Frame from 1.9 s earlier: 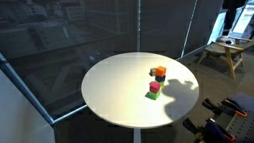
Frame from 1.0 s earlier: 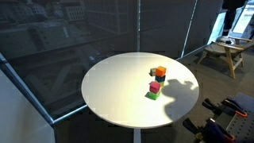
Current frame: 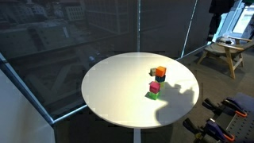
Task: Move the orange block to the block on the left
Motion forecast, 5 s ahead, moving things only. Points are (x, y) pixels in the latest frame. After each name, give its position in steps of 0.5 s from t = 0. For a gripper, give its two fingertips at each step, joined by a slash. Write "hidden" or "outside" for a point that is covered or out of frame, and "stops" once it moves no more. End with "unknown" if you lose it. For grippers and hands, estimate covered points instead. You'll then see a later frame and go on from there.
gripper: (211, 35)/(209, 42) (199, 37)/(195, 43) (185, 41)/(180, 46) (177, 46)/(171, 50) (173, 51)/(167, 55) (170, 52)/(164, 55) (171, 52)/(163, 55) (172, 53)/(162, 55) (171, 57)/(162, 60) (169, 63)/(162, 67) (167, 65)/(161, 70)

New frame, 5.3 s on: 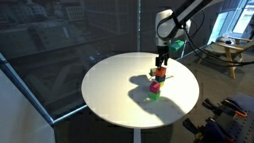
orange block: (161, 71) (161, 71) (161, 71) (161, 71) (161, 71) (161, 71) (162, 71) (161, 70) (160, 67) stops
gripper: (166, 65)/(160, 70) (166, 66)/(160, 71) (165, 65)/(160, 71) (164, 65)/(158, 70) (166, 66)/(159, 70) (166, 67)/(160, 72) (165, 70)/(160, 73) (164, 70)/(161, 72) (163, 67)/(160, 69) stops

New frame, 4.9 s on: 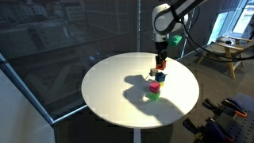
orange block: (161, 65) (159, 68) (157, 71) (156, 72) (156, 73) (156, 73) (156, 74) (155, 76) (153, 78) (153, 79) (157, 79)
gripper: (164, 65)/(161, 68) (162, 68)/(160, 71) (160, 70)/(158, 74) (159, 72)/(158, 76) (159, 73)/(158, 76) (159, 73)/(158, 76) (159, 73)/(157, 77) (159, 75)/(157, 78) (157, 77)/(154, 81) (155, 78)/(153, 81) (160, 78)/(157, 81)

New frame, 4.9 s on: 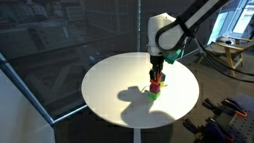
gripper: (159, 78)/(156, 81) (162, 77)/(159, 81) (162, 78)/(159, 81) (163, 79)/(160, 83) (162, 80)/(159, 83) (160, 81)/(157, 84) (161, 78)/(156, 85) (161, 78)/(156, 85) (163, 73)/(158, 80) (166, 69)/(160, 76) (169, 63)/(162, 69)

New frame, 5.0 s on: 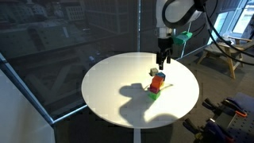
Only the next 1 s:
gripper: (169, 63)/(162, 69) (171, 58)/(164, 63) (175, 54)/(166, 59)

